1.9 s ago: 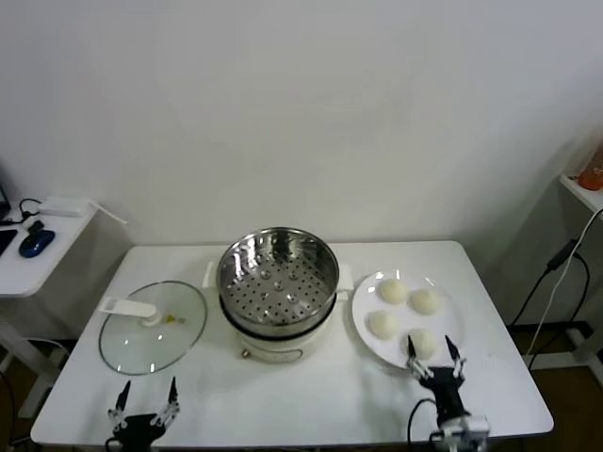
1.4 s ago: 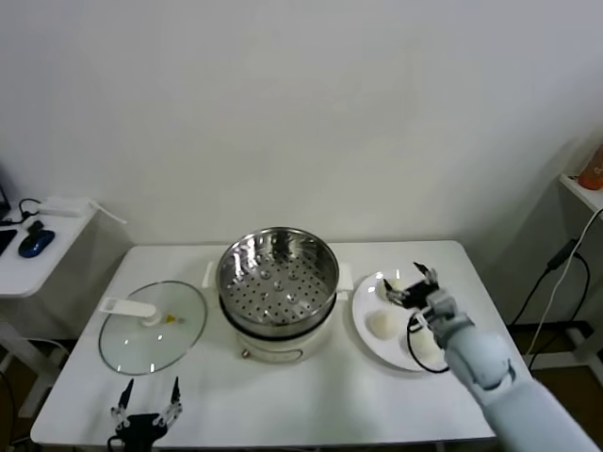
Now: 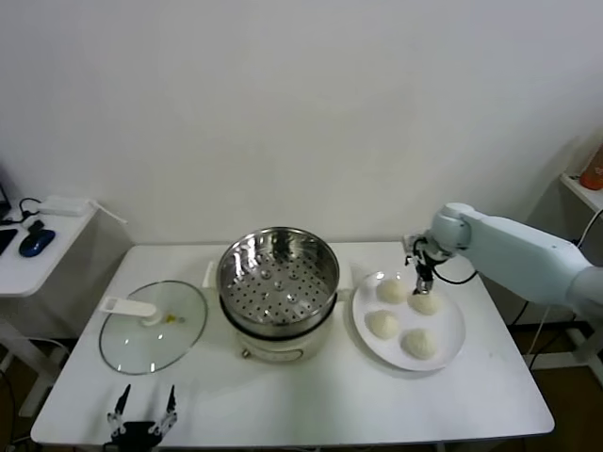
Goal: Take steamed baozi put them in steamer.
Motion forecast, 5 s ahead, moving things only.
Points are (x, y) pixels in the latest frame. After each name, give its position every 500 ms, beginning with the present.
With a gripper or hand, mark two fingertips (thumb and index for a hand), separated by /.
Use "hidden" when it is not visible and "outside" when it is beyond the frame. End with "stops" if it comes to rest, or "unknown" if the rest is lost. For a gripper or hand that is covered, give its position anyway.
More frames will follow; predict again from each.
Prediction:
white baozi: (393, 291) (392, 291) (391, 290) (372, 271) (348, 246) (325, 230) (307, 243) (289, 256) (279, 264) stops
robot's right gripper: (409, 266)/(415, 295) (399, 274)/(403, 302) (397, 276)/(400, 299) (396, 275)/(399, 294) (369, 231)/(380, 252) (305, 215)/(325, 233) (273, 231)/(295, 244) (269, 247)/(291, 260) (273, 235)/(301, 253) (344, 224)/(362, 252) (391, 276)/(402, 307)

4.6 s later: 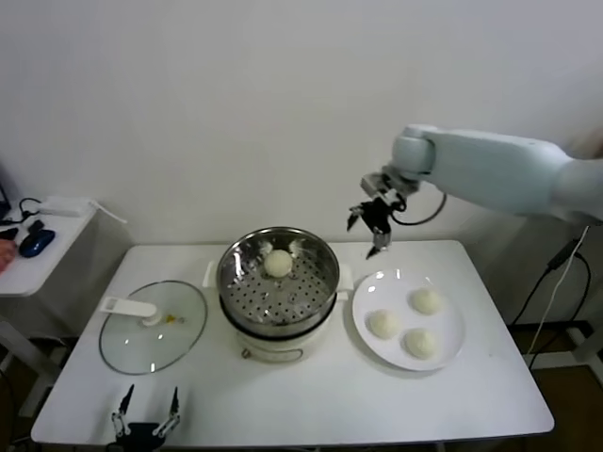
white baozi: (383, 324) (383, 324) (383, 324) (383, 324) (381, 317) (362, 282) (304, 257) (264, 269) (253, 281) stops
human hand: (5, 244)/(16, 244) outside (80, 326)/(90, 331) (57, 349)/(69, 353) outside outside outside outside outside outside outside
robot's right gripper: (359, 234)/(375, 264) (392, 285)/(403, 316) (391, 301)/(397, 332) (389, 309)/(392, 337) (389, 307)/(392, 329) (372, 258)/(375, 282) (309, 239)/(311, 263) (268, 257)/(269, 281) (260, 270)/(261, 294) (271, 253)/(273, 285) (352, 252)/(362, 283)

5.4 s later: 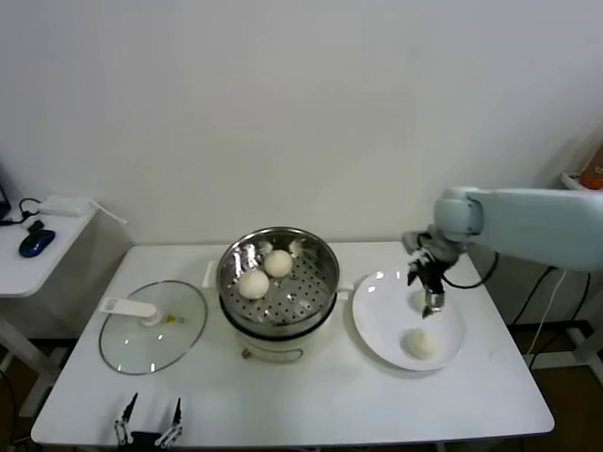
white baozi: (420, 344) (420, 344) (416, 335) (406, 313) (347, 286) (297, 284) (284, 306) stops
robot's left gripper: (136, 390)/(178, 394) (135, 393)/(177, 397) (136, 393)/(177, 398) (135, 393)/(177, 398) (136, 391)/(177, 396) (132, 392)/(174, 396) (133, 392)/(174, 396) (134, 390)/(175, 394) (139, 391)/(180, 396) (136, 397)/(177, 402) (138, 401)/(178, 408)
robot's right gripper: (414, 285)/(426, 317) (430, 319)/(441, 352) (425, 329)/(432, 356) (414, 309)/(424, 335) (342, 247)/(363, 270) (286, 273)/(313, 287) (275, 291)/(302, 303) (281, 271)/(314, 290) (364, 245)/(385, 274) (411, 264)/(425, 293) (430, 277)/(440, 306)

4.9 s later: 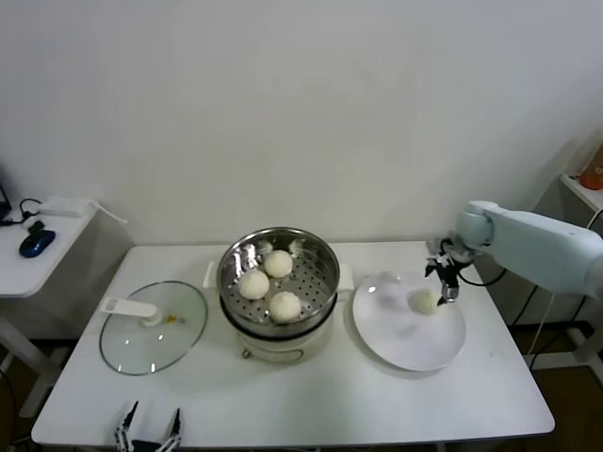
white baozi: (426, 301) (426, 301) (420, 289) (383, 261) (328, 245) (317, 262) (309, 276) (310, 279) stops
robot's left gripper: (138, 400)/(178, 407) (138, 402)/(178, 409) (136, 403)/(176, 410) (137, 401)/(177, 407) (136, 396)/(176, 402) (136, 396)/(177, 402) (136, 396)/(176, 402) (136, 394)/(177, 400) (139, 377)/(180, 382) (146, 377)/(188, 381) (146, 380)/(188, 384)
robot's right gripper: (429, 274)/(439, 303) (429, 284)/(436, 313) (429, 290)/(433, 308) (394, 241)/(398, 261) (332, 235)/(332, 258) (318, 258)/(317, 280) (317, 259)/(316, 287) (335, 223)/(330, 255) (352, 199)/(333, 230) (373, 175)/(338, 200) (431, 308)/(392, 313)

